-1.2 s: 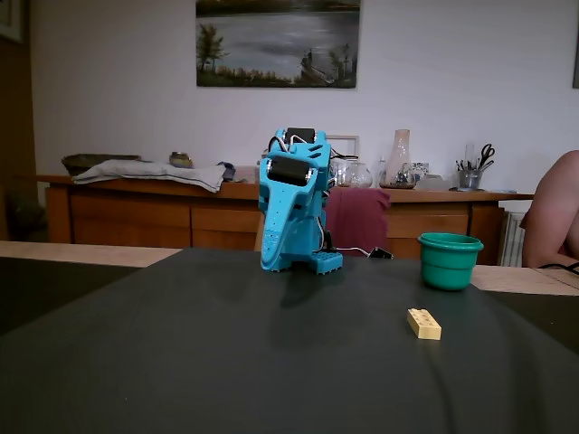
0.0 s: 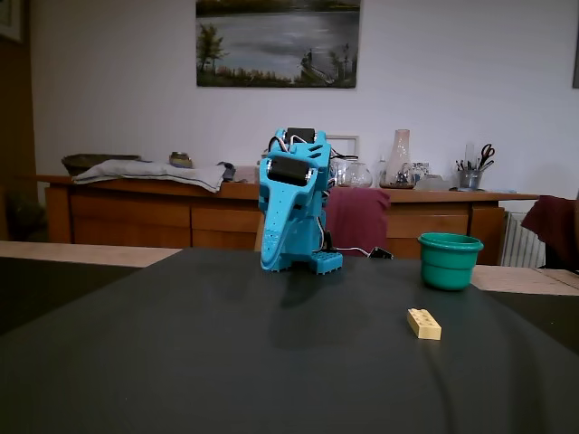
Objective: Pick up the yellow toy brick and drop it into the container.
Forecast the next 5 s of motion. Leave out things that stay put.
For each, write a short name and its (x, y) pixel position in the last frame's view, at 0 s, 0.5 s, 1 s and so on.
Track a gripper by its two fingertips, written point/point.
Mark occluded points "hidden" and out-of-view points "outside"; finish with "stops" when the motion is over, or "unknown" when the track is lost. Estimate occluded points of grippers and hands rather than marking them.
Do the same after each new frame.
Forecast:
yellow toy brick: (424, 324) (424, 324) (424, 324) (424, 324) (424, 324) (424, 324) (424, 324) (424, 324) (424, 324) (424, 324) (408, 322)
gripper: (267, 264)/(267, 264) (267, 264)/(267, 264) (332, 212)/(332, 212) (385, 228)/(385, 228) (431, 280)/(431, 280) (432, 300)/(432, 300) (417, 305)/(419, 305) (417, 309)/(458, 308) (393, 315)/(434, 315) (393, 327)/(433, 328) (393, 327)/(404, 327)

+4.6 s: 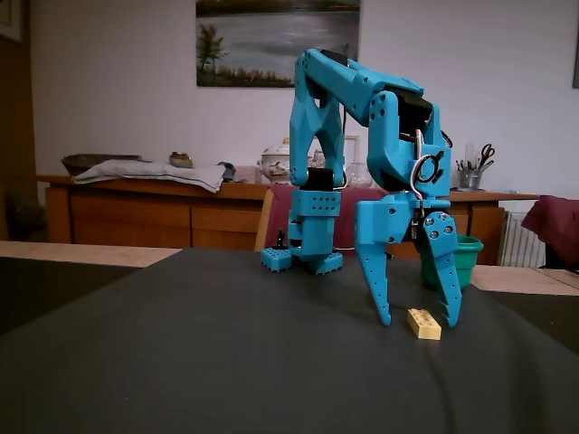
yellow toy brick: (424, 324) (404, 322) (432, 244) (451, 200) (458, 206) (463, 212) hidden hidden hidden hidden hidden
gripper: (393, 328)/(433, 330) (393, 327)/(403, 327) (411, 263)/(421, 263) (443, 204)/(450, 203) (449, 202)/(455, 200) (452, 215)/(458, 214) (452, 218)/(464, 216) (466, 207)/(467, 207) (342, 55)/(342, 55) (287, 181)/(287, 181) (282, 268)/(282, 268)

